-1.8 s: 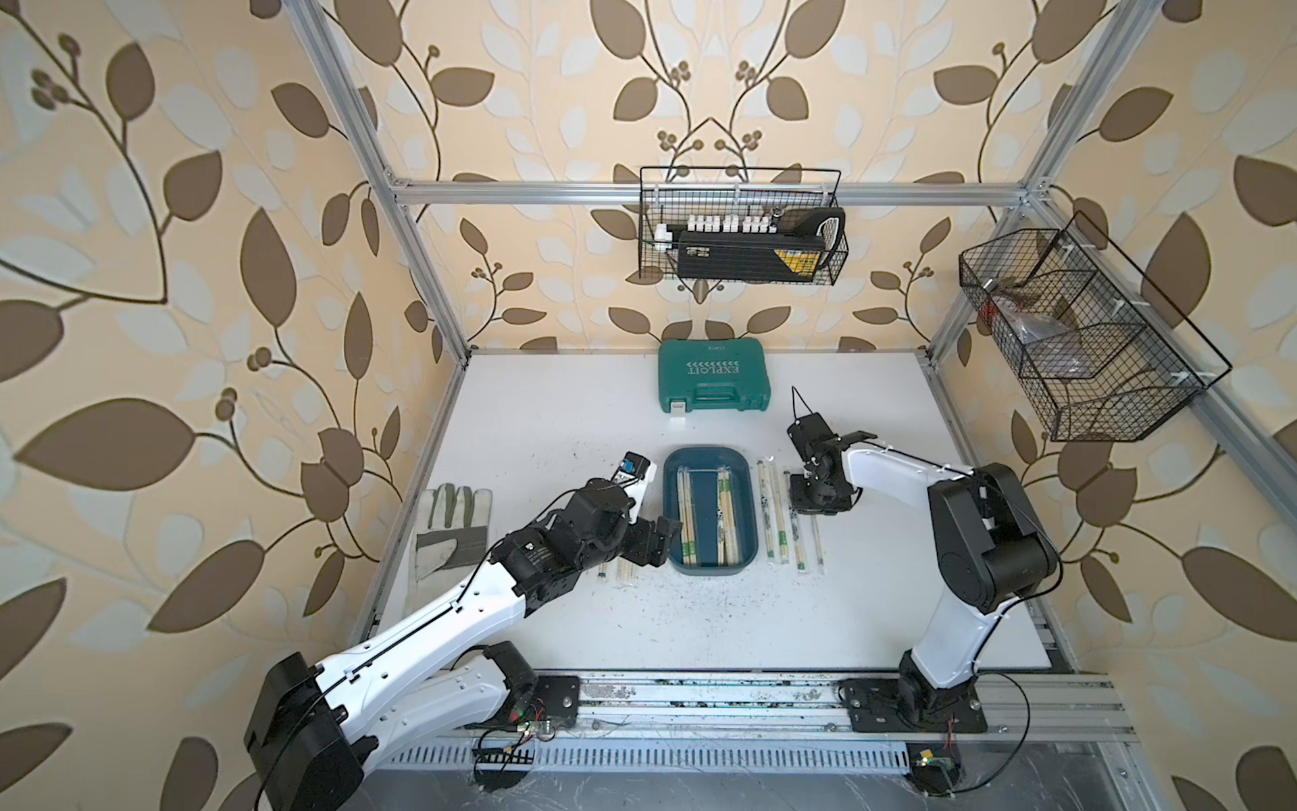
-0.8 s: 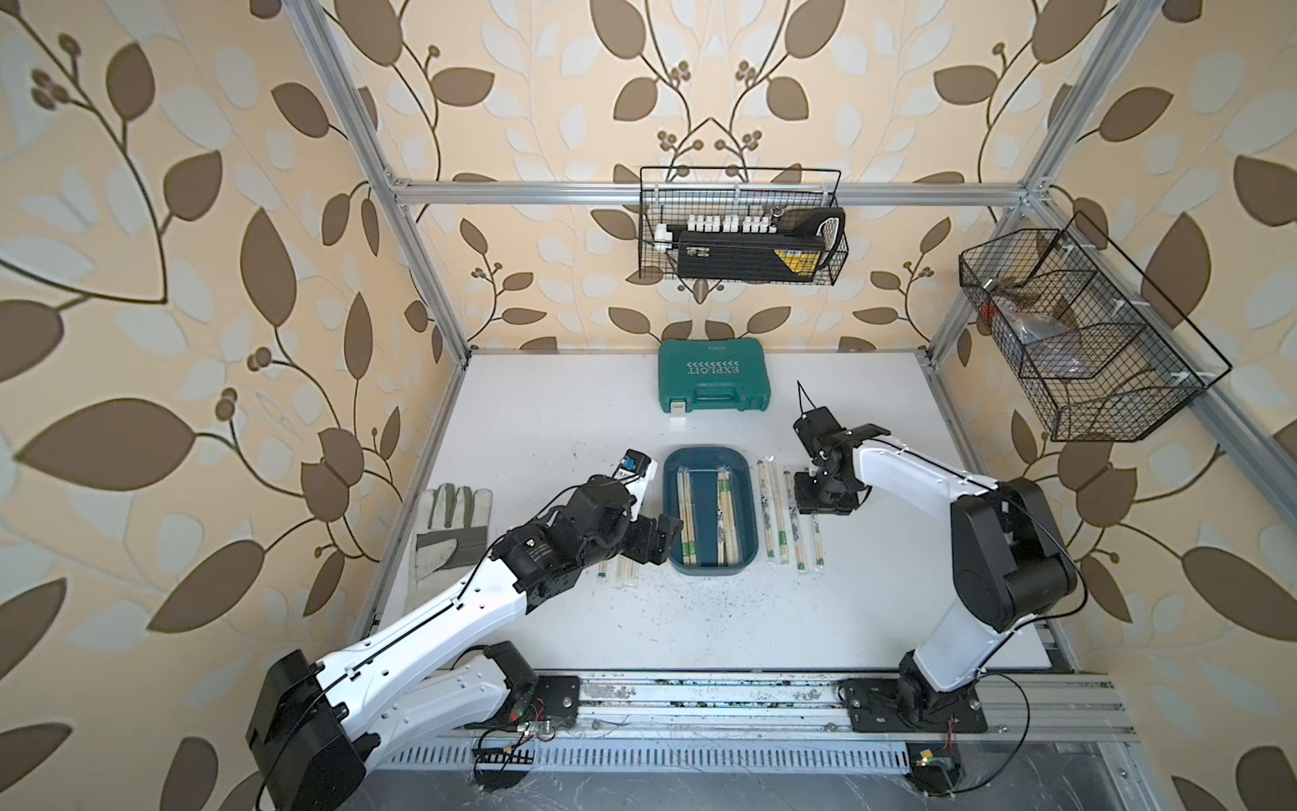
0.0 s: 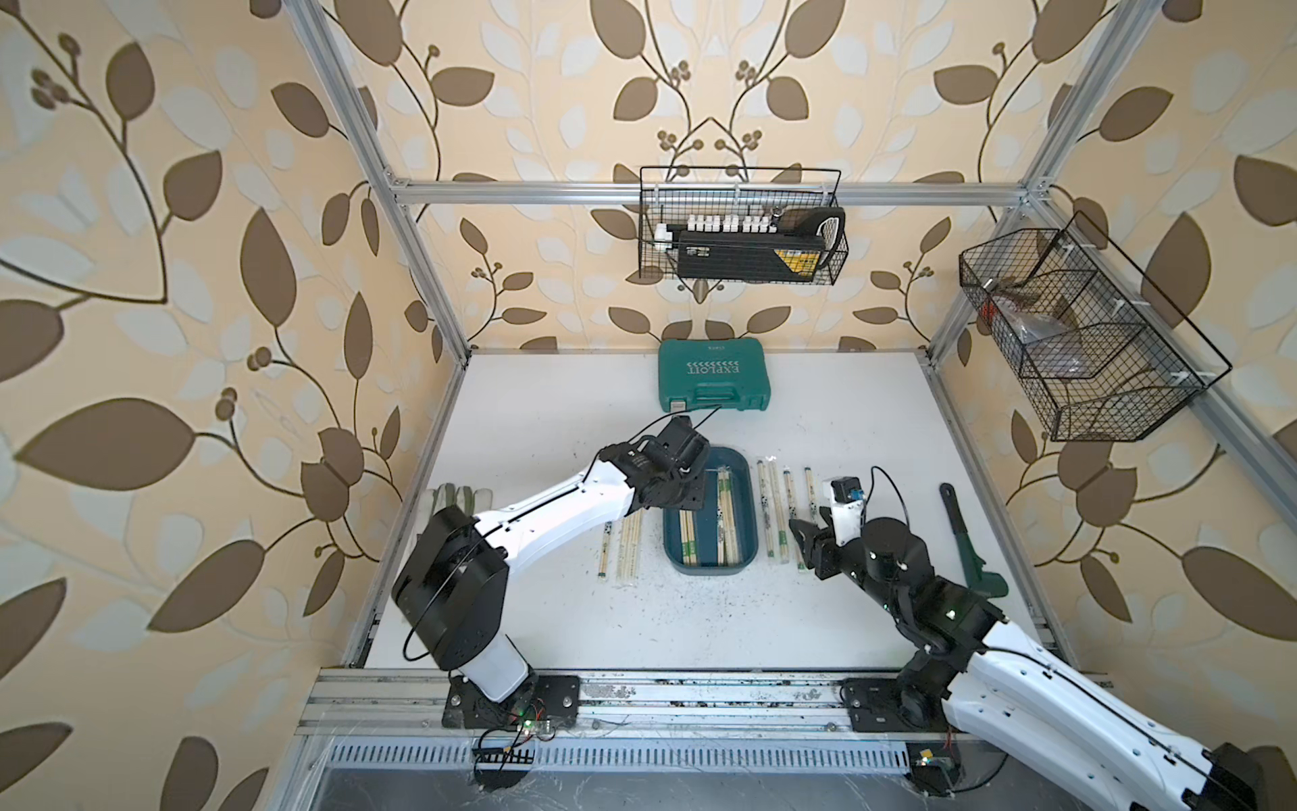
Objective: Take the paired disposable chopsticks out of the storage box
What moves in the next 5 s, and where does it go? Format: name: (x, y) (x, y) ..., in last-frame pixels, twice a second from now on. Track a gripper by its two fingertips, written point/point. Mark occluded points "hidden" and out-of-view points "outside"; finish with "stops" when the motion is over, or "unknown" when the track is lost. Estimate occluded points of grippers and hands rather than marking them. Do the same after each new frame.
robot's left gripper: (677, 491)/(704, 493) (701, 502)/(720, 504) (709, 508)/(728, 510) (714, 509)/(722, 510) (713, 509)/(717, 510) stops

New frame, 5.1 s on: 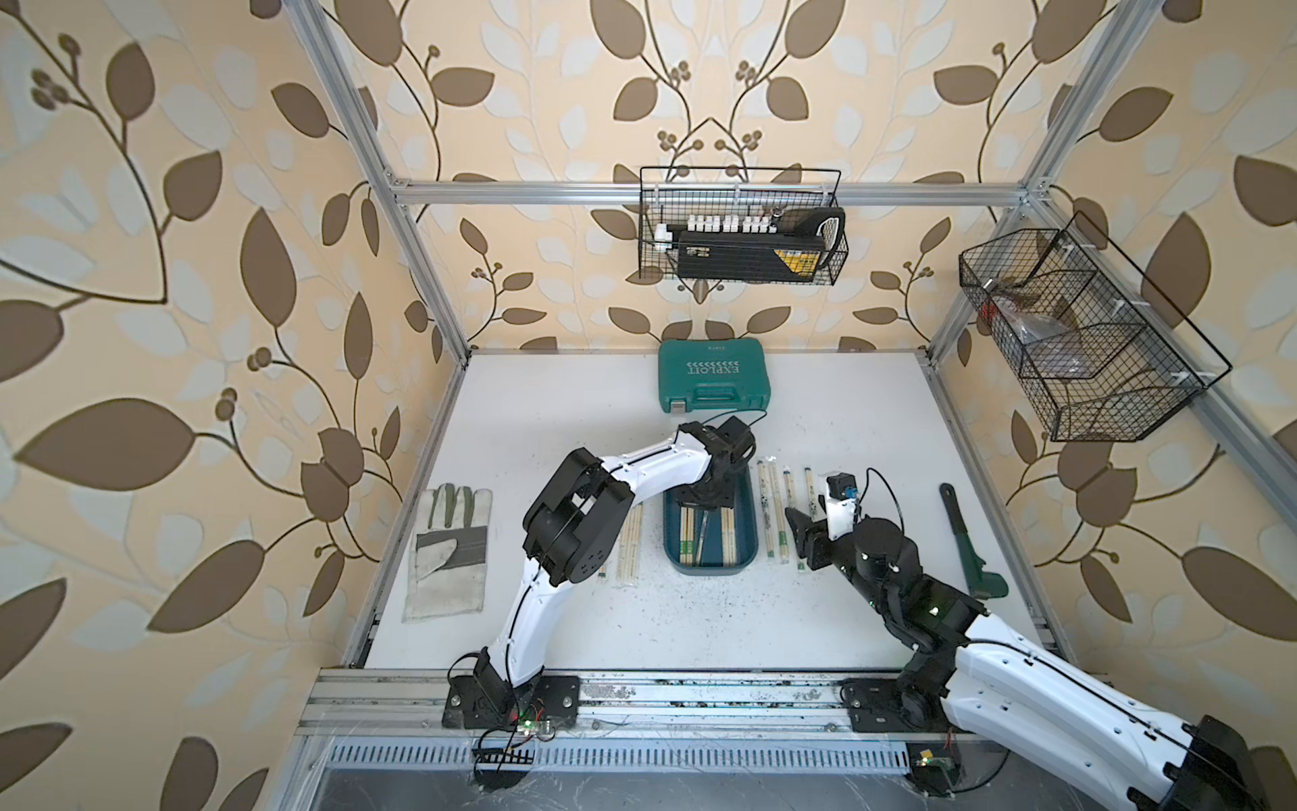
robot's left gripper: (708, 506)/(709, 506) (708, 500)/(709, 500) (709, 488)/(712, 488) (698, 511)/(718, 515) (700, 513)/(719, 517) (704, 512)/(717, 515) (704, 510)/(719, 513) (712, 509)/(714, 510) (710, 508)/(711, 508) (706, 493)/(707, 493) (665, 471)/(666, 471)

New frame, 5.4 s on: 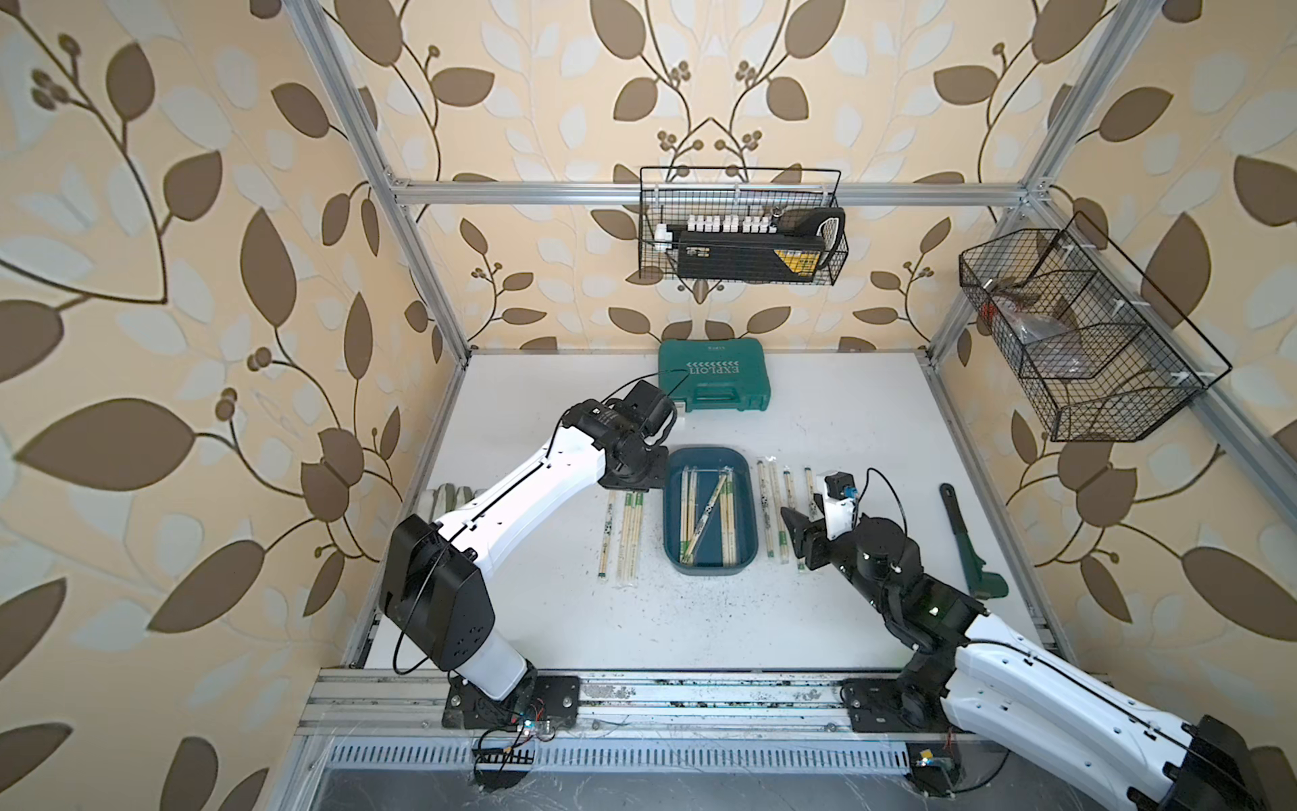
white-wrapped chopstick pair: (707, 515) (707, 515) (707, 515) (705, 515) (704, 515) (686, 502) (587, 510) (580, 521) stops
robot's left gripper: (646, 481)/(647, 481) (694, 498)/(723, 506) (702, 507)/(721, 514) (709, 506)/(716, 508) (711, 504)/(712, 505) (700, 471)/(701, 471) (583, 493)/(585, 493) (586, 501)/(587, 501) (589, 507)/(591, 507) (588, 513)/(593, 513) (585, 514)/(600, 515)
robot's right gripper: (783, 510)/(813, 499) (783, 509)/(815, 498) (784, 508)/(815, 497) (785, 508)/(816, 496) (785, 507)/(816, 496) (785, 508)/(816, 496) (757, 526)/(788, 504) stops

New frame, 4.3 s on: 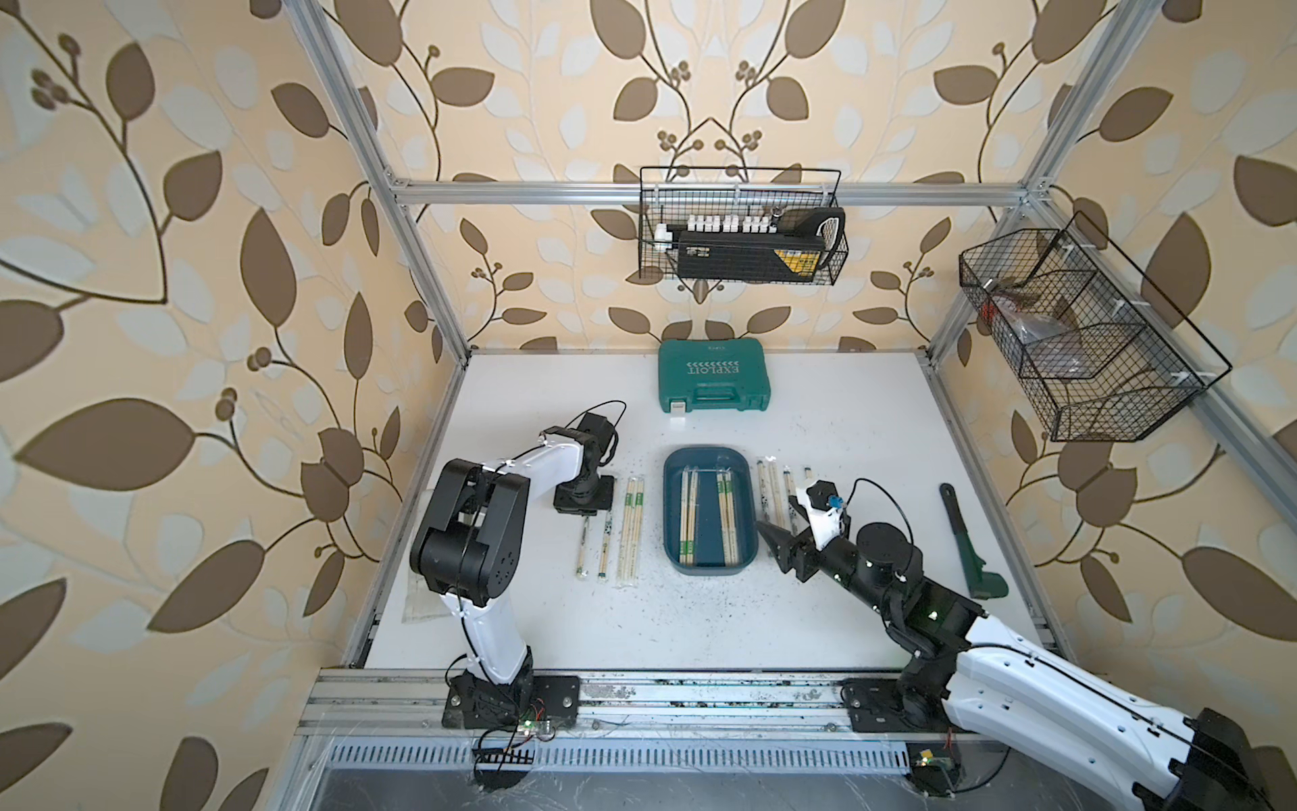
robot's right gripper: (758, 524)/(789, 502) (758, 524)/(789, 502) (723, 476)/(753, 467) (699, 494)/(720, 490) (690, 504)/(710, 501) (690, 503)/(708, 501) (688, 501)/(706, 498) (686, 505)/(704, 503) (692, 500)/(696, 499) (705, 478)/(707, 478) (707, 475)/(709, 475)

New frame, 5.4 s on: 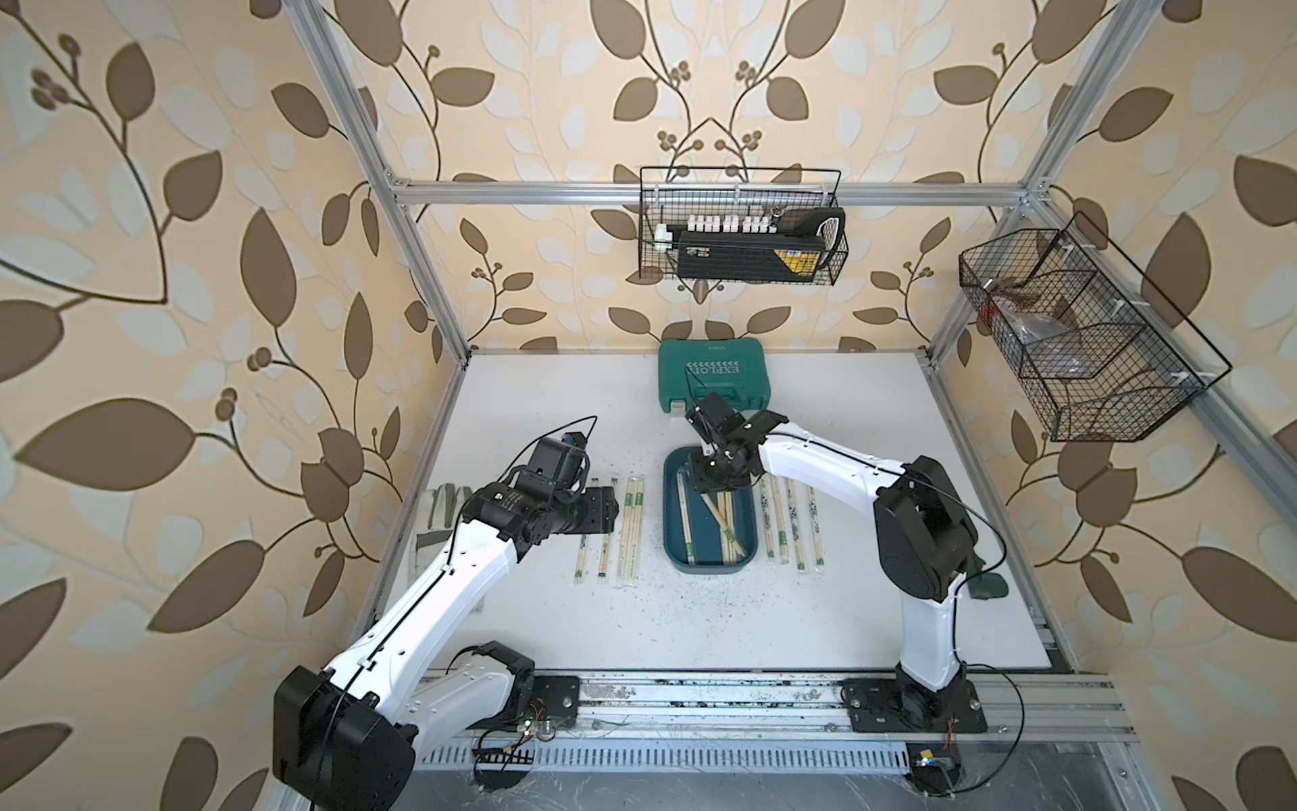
chopstick pair with green-printed wrapper: (715, 509) (715, 510) (715, 506) (766, 476) (830, 502) (833, 519) stops
robot's left gripper: (578, 510)/(616, 509) (578, 510)/(616, 509) (578, 509)/(617, 508) (590, 497)/(637, 499) (635, 490)/(681, 500) (636, 491)/(682, 505) (636, 489)/(681, 504) (635, 490)/(680, 505) (631, 490)/(678, 507) (618, 495)/(667, 511) (614, 496)/(663, 512)
robot's right gripper: (696, 483)/(711, 482) (696, 500)/(711, 496) (702, 495)/(705, 494) (732, 438)/(734, 438) (834, 481)/(836, 481) (825, 490)/(827, 490) (822, 496)/(826, 496) (820, 496)/(833, 496) (817, 469)/(837, 470) (727, 482)/(747, 478) (697, 508)/(715, 503)

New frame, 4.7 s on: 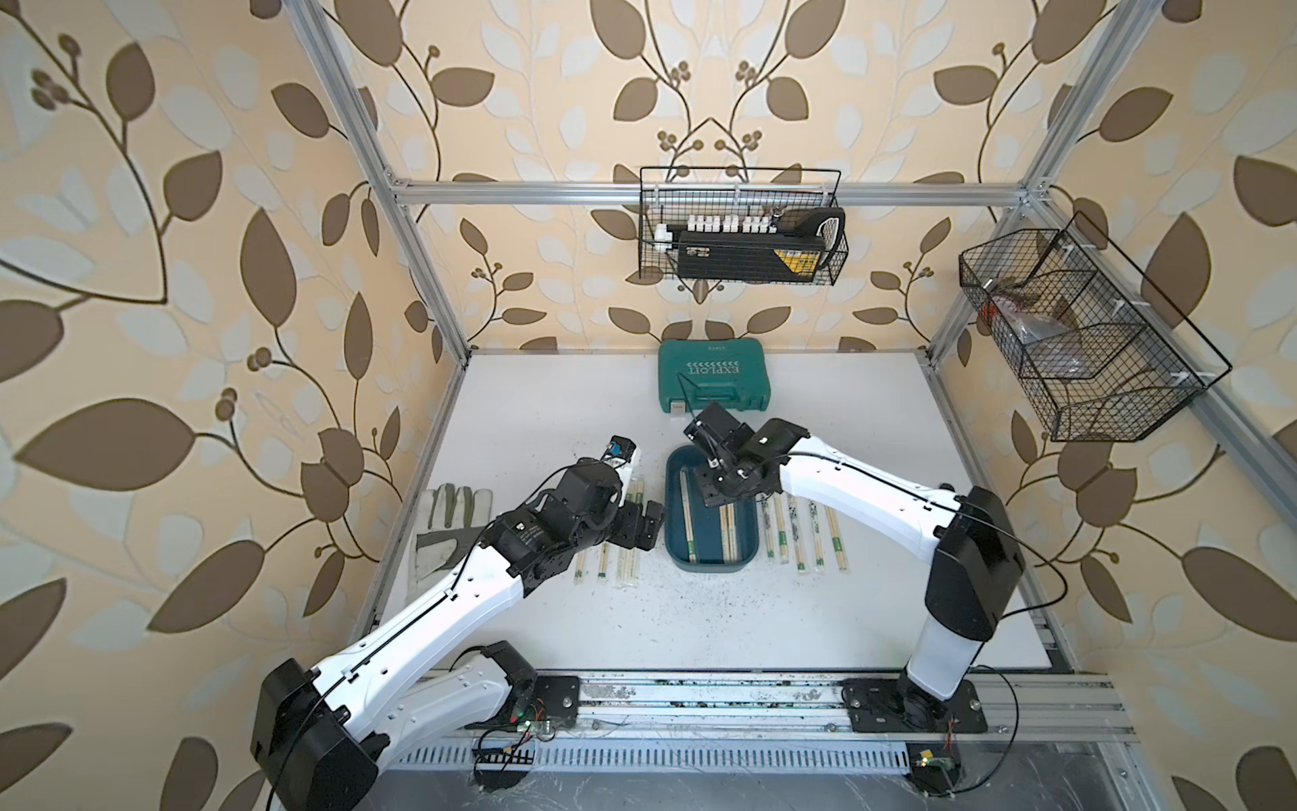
robot's right gripper: (706, 491)/(725, 487) (699, 509)/(718, 504) (709, 502)/(729, 498) (706, 501)/(723, 499) (697, 495)/(712, 495) (703, 493)/(707, 493) (707, 491)/(709, 491) (711, 487)/(713, 487) (712, 475)/(714, 475) (713, 473)/(714, 472) (714, 459)/(715, 459)

